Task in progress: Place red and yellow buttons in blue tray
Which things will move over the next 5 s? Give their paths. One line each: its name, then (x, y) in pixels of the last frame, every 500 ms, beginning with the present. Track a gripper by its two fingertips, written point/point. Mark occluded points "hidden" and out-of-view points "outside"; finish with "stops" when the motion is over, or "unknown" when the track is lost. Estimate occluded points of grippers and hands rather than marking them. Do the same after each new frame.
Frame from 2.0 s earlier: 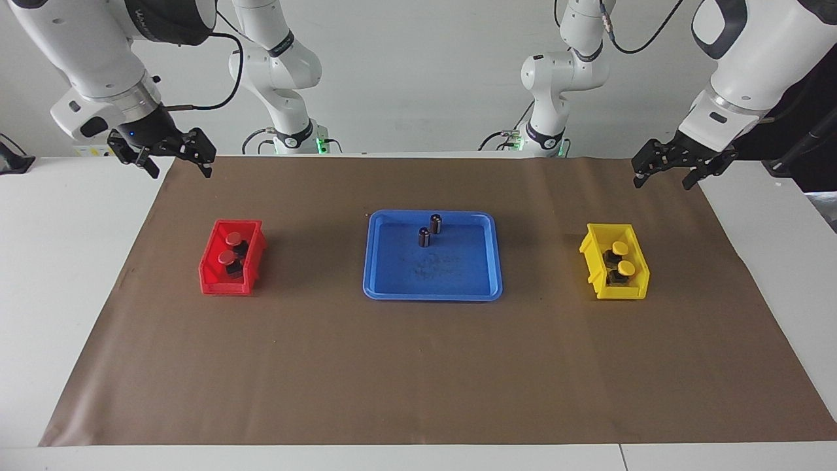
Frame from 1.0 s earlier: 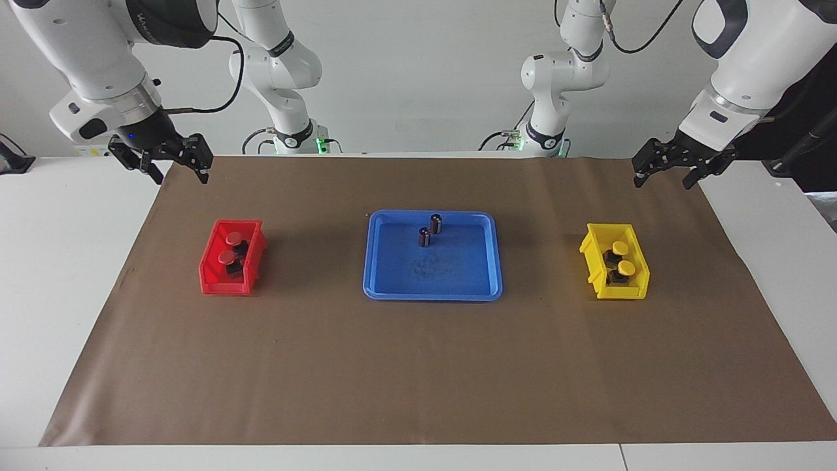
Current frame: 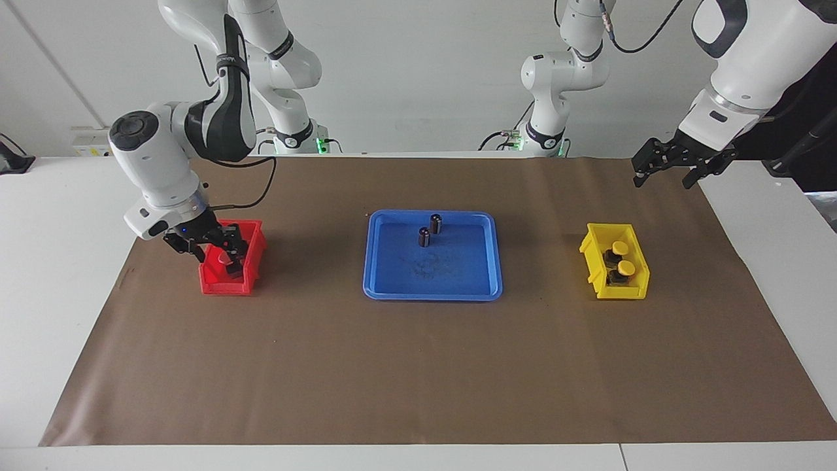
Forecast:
red push button: (230, 263) (230, 263) (230, 263) (230, 263) (229, 261) (229, 252) (286, 248) (421, 258) (425, 267) stops
robot's left gripper: (640, 184)/(686, 185) (640, 184)/(686, 185) (640, 184)/(686, 185) (640, 184)/(686, 185) (640, 183)/(685, 184) (641, 186)/(685, 186) (645, 241)/(679, 238) (624, 272)/(653, 270) (613, 274)/(641, 272) (612, 274)/(637, 272) (620, 275)/(636, 273)
robot's right gripper: (204, 260)/(233, 259) (213, 265)/(240, 263) (212, 264)/(238, 262) (212, 262)/(237, 260) (219, 261)/(237, 259) (211, 252)/(228, 250) (291, 246)/(310, 245) (417, 254)/(434, 255) (418, 263)/(433, 265) (411, 262)/(435, 265) (283, 252)/(319, 253)

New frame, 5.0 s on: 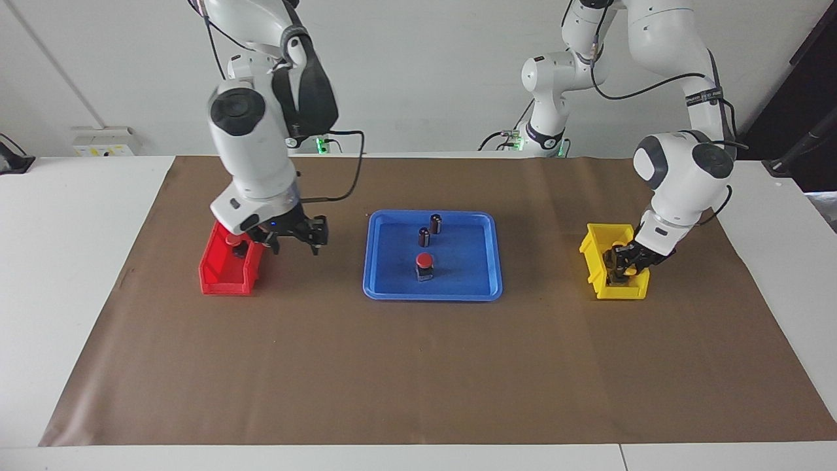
red push button: (237, 243) (237, 243) (237, 243) (237, 243) (237, 242) (239, 236) (240, 231) (357, 251) (375, 263) (386, 262) (385, 263)
yellow push button: (623, 272) (600, 257) (549, 253) (473, 267) (461, 272) stops
robot's left gripper: (620, 275)/(635, 273) (642, 257)/(659, 255) (525, 247)/(542, 244) (462, 268)/(478, 266) (452, 273)/(474, 270) (479, 255)/(516, 250) (592, 261)/(632, 260) (619, 260)/(649, 259) (614, 254)/(641, 253) (608, 253)/(635, 252) (608, 256)/(632, 254)
robot's right gripper: (277, 251)/(313, 251) (208, 242)/(237, 240) (220, 245)/(245, 242) (218, 243)/(243, 239) (219, 243)/(243, 240) (226, 245)/(242, 242) (222, 229)/(240, 226) (355, 246)/(372, 246) (367, 261)/(383, 261) (378, 258)/(394, 258) (353, 255)/(391, 258)

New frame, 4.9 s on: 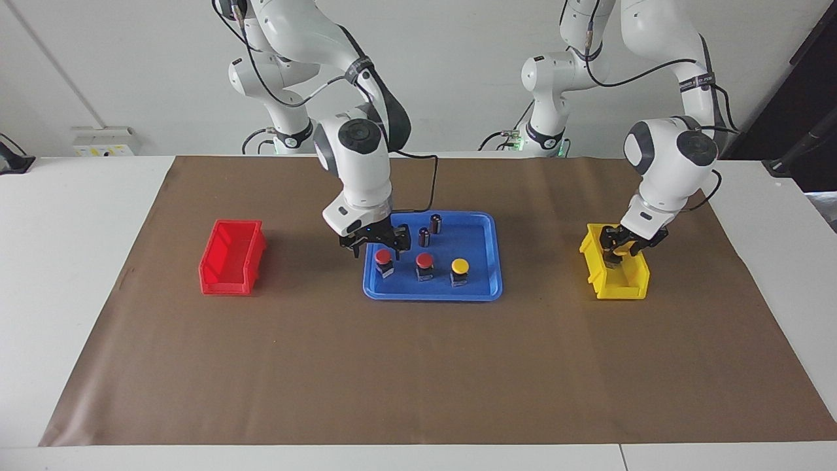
yellow push button: (616, 254) (619, 253) (622, 252) (600, 253) (544, 257) (496, 262) (486, 263) stops
robot's left gripper: (608, 256)/(633, 254) (606, 254)/(629, 253) (610, 255)/(625, 254) (632, 239)/(649, 238) (532, 258)/(548, 256) (488, 262)/(503, 259) (480, 263)/(495, 260) (474, 267)/(493, 264) (501, 265)/(538, 260) (588, 243)/(630, 240) (634, 203)/(678, 205)
robot's right gripper: (359, 256)/(396, 258) (243, 221)/(289, 225) (154, 178)/(203, 179) stops

